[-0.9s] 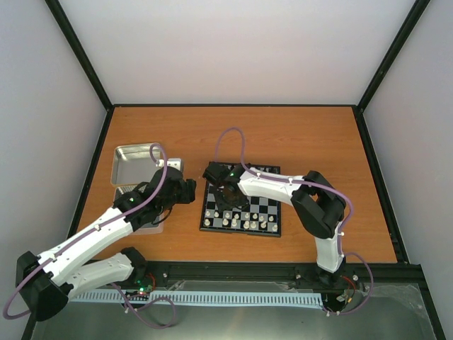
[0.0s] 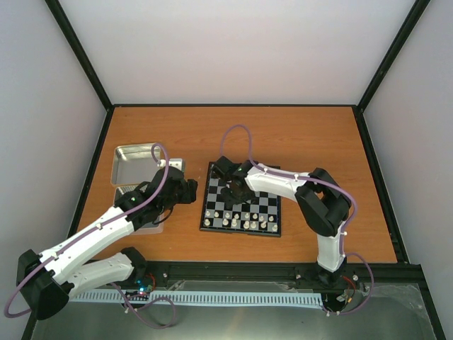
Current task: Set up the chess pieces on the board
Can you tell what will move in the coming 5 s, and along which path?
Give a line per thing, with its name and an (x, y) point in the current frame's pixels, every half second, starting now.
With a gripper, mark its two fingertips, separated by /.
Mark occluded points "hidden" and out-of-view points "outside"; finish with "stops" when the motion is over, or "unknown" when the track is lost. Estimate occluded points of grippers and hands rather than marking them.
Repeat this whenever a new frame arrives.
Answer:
white chess knight: hidden hidden hidden hidden hidden hidden hidden hidden hidden (216, 193) (220, 219)
left gripper: (196, 183)/(195, 198) (196, 183)/(195, 198) (196, 183)/(195, 198) (197, 183)/(196, 198) (199, 183)/(197, 198) (204, 185)/(201, 199) (211, 186)/(207, 198) (216, 188)/(212, 197) (216, 188)/(212, 195) (217, 194)/(214, 200) (221, 215)/(216, 224)
right gripper: (225, 203)/(234, 205) (228, 205)/(237, 207) (228, 203)/(237, 205) (224, 199)/(233, 202) (221, 196)/(230, 199) (221, 194)/(229, 198) (217, 186)/(224, 193) (214, 181)/(220, 189) (214, 179)/(221, 189) (230, 175)/(236, 186) (260, 170)/(262, 179)

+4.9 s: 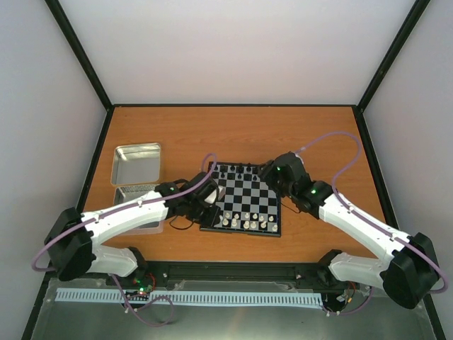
left gripper: (221, 215)/(217, 223) (221, 217)/(216, 226) (222, 218)/(215, 225) (222, 219)/(215, 225) (222, 218)/(215, 224) (220, 208)/(214, 216) (205, 190)/(203, 203) (205, 189)/(202, 203) (164, 178)/(174, 187) (121, 166)/(144, 171) (90, 160)/(119, 162)
right gripper: (259, 170)/(262, 178) (263, 172)/(265, 181) (263, 172)/(265, 181) (263, 172)/(265, 181) (264, 172)/(266, 181) (266, 173)/(267, 182) (269, 183)/(270, 194) (262, 192)/(264, 203) (292, 183)/(290, 200) (324, 172)/(319, 197) (345, 166)/(338, 196)

